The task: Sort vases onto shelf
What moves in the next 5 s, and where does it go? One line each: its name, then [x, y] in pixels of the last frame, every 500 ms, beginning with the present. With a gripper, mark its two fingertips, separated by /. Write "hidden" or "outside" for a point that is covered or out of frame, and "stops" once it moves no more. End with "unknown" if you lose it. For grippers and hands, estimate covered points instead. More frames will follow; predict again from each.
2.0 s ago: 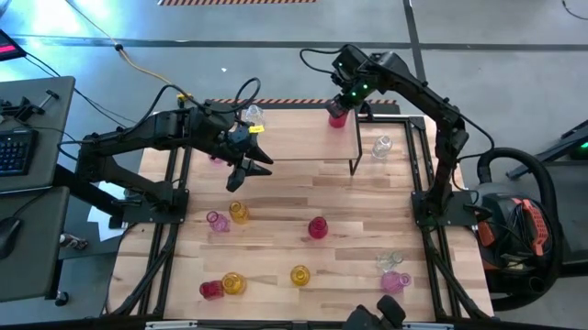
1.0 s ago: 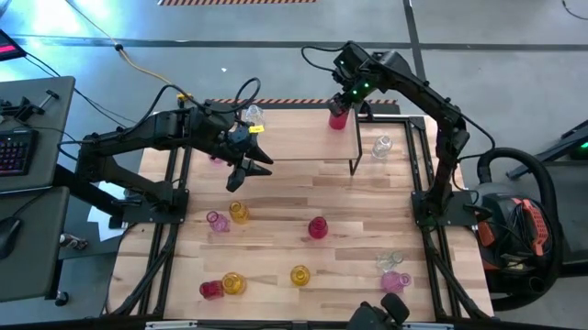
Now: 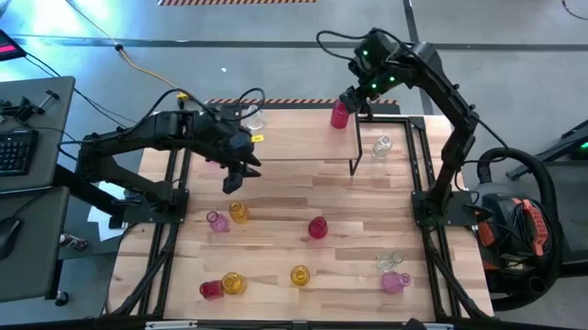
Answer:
pink glass vase: [214, 150] [214, 150] [214, 150] [214, 150] [214, 150] [214, 150] [216, 148] [215, 147] [214, 146] [211, 140] [215, 125]
robot's left gripper: [260, 165]/[260, 174] [243, 152]/[245, 160] [225, 137]/[229, 144] [206, 124]/[213, 129] [203, 133]/[209, 137] [205, 138]/[211, 142] [208, 136]/[214, 141] [209, 139]/[215, 143] [208, 139]/[213, 143] [203, 130]/[207, 135] [201, 115]/[206, 120]

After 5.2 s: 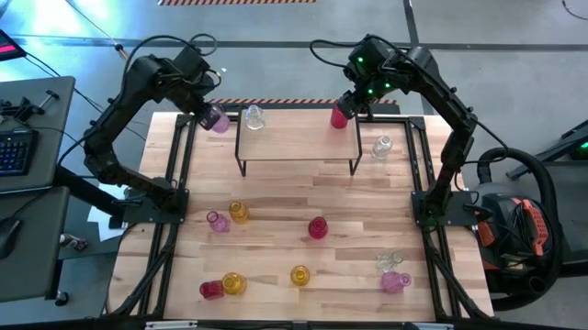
pink glass vase: [216, 119] [225, 121] [234, 122] [249, 127] [261, 136] [273, 143] [285, 145] [287, 139] stops
robot's left gripper: [203, 110]/[208, 115] [215, 108]/[219, 114] [220, 114]/[224, 120] [233, 118]/[236, 125] [243, 125]/[245, 133] [259, 134]/[260, 142] [273, 136]/[275, 143] [273, 127]/[274, 135] stops
robot's right gripper: [344, 104]/[351, 97] [345, 105]/[352, 97] [342, 109]/[349, 99] [339, 109]/[347, 100] [331, 123]/[341, 113] [323, 142]/[336, 127] [300, 119]/[312, 101] [291, 136]/[295, 112] [283, 150]/[284, 125] [282, 150]/[282, 131] [282, 147]/[283, 131]

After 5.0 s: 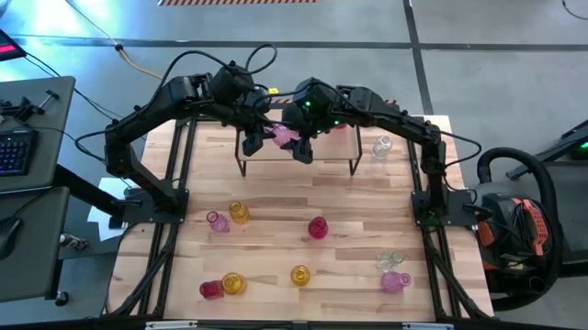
pink glass vase: [286, 137] [288, 132] [294, 115] [299, 94] [311, 96] [317, 115] [317, 123] [317, 121] [318, 119] stops
robot's left gripper: [273, 126]/[275, 135] [270, 122]/[273, 134] [251, 114]/[255, 126] [236, 121]/[240, 133] stops
robot's right gripper: [282, 147]/[283, 131] [283, 145]/[287, 130] [292, 111]/[299, 96] [293, 93]/[303, 80] [304, 96]/[314, 84] [308, 118]/[319, 108] [309, 122]/[321, 113] [308, 119]/[320, 111] [310, 117]/[323, 109] stops

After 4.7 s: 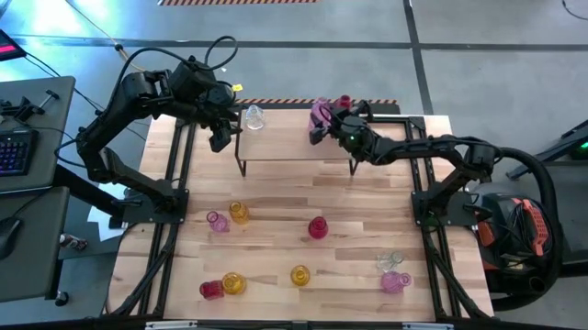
robot's right gripper: [311, 113]/[324, 106] [309, 114]/[322, 107] [309, 114]/[322, 107] [309, 115]/[322, 107] [310, 114]/[324, 107] [310, 114]/[325, 107] [310, 114]/[325, 106] [308, 106]/[324, 97] [312, 92]/[330, 83] [313, 119]/[327, 106] [314, 134]/[325, 122]

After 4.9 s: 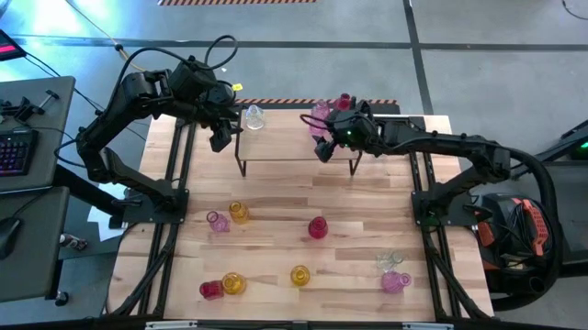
robot's right gripper: [313, 135]/[325, 121] [317, 131]/[323, 124] [318, 126]/[322, 121] [318, 123]/[322, 117] [316, 123]/[321, 118] [312, 134]/[317, 129] [304, 165]/[308, 160] [297, 204]/[303, 196] [301, 244]/[306, 232] [303, 265]/[308, 253] [301, 274]/[307, 264]

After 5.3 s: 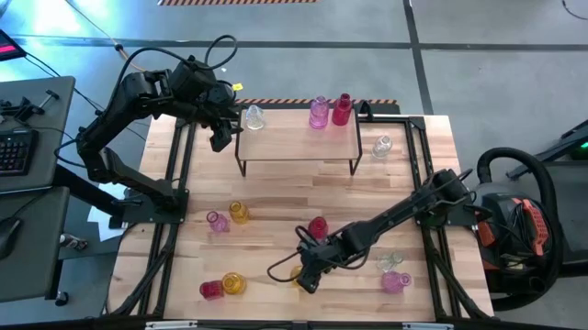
yellow glass vase: [300, 276] [301, 276] [301, 277] [300, 279] [299, 269] [299, 243] [297, 208] [293, 160] [291, 121] [292, 123] [292, 129]
robot's right gripper: [301, 276]/[308, 266] [301, 275]/[308, 266] [303, 274]/[306, 270] [310, 271]/[310, 270] [312, 262]/[312, 262] [309, 242]/[309, 242] [305, 198]/[305, 198] [298, 149]/[298, 149] [298, 112]/[298, 112] [297, 112]/[297, 112] [300, 122]/[300, 122]

